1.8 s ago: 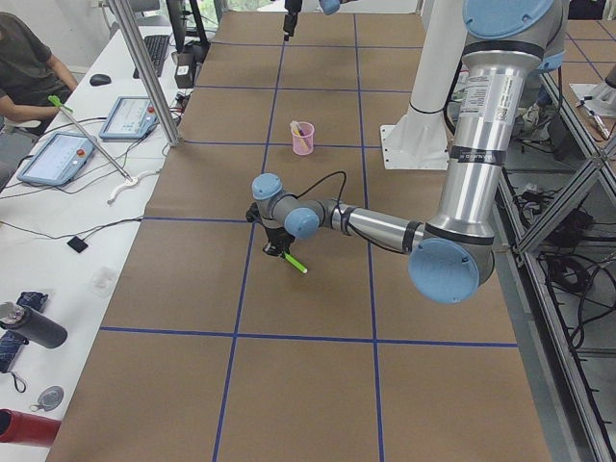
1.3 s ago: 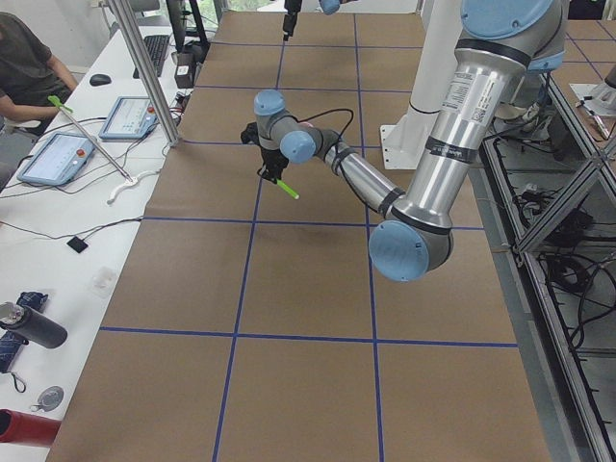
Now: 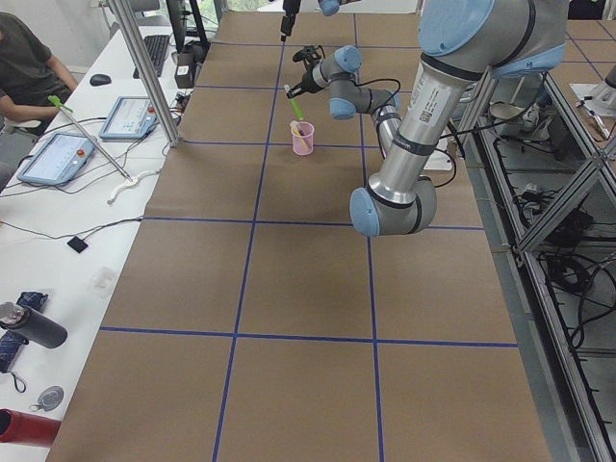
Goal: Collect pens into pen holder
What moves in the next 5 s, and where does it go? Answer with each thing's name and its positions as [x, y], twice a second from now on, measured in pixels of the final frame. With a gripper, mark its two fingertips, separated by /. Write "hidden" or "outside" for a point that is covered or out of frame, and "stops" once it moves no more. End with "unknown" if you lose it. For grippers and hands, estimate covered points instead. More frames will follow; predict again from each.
green highlighter pen: [295, 103] [299, 110] [302, 115] [303, 119] [305, 129] [306, 135] stops
robot's left gripper: [288, 97]/[291, 95] [293, 105]/[295, 103] [297, 109]/[300, 108] [297, 112]/[300, 110] [293, 111]/[304, 104] [290, 134]/[303, 125] [278, 207]/[292, 190] [260, 288]/[276, 262] [252, 317]/[264, 286] [256, 310]/[263, 278] [267, 315]/[273, 282]
robot's right gripper: [283, 43]/[288, 37] [283, 43]/[287, 38] [283, 43]/[288, 38] [283, 43]/[288, 38] [282, 43]/[287, 38] [282, 42]/[287, 36] [284, 41]/[289, 35] [292, 34]/[295, 26] [296, 23]/[298, 17] [301, 21]/[302, 14] [298, 18]/[298, 11]

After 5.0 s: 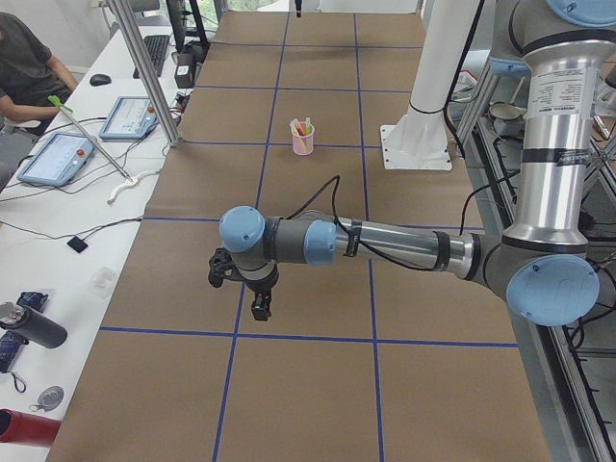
robot's left gripper: [267, 315]/[273, 282] [269, 315]/[274, 282] [266, 315]/[273, 282] [261, 320]/[267, 285] [260, 315]/[267, 281] [276, 321]/[282, 286] [292, 325]/[297, 290] stops
robot's right gripper: [299, 19]/[298, 11] [293, 13]/[293, 6] [295, 10]/[295, 2] [297, 11]/[297, 3] [298, 9]/[299, 2] [307, 9]/[307, 2] stops

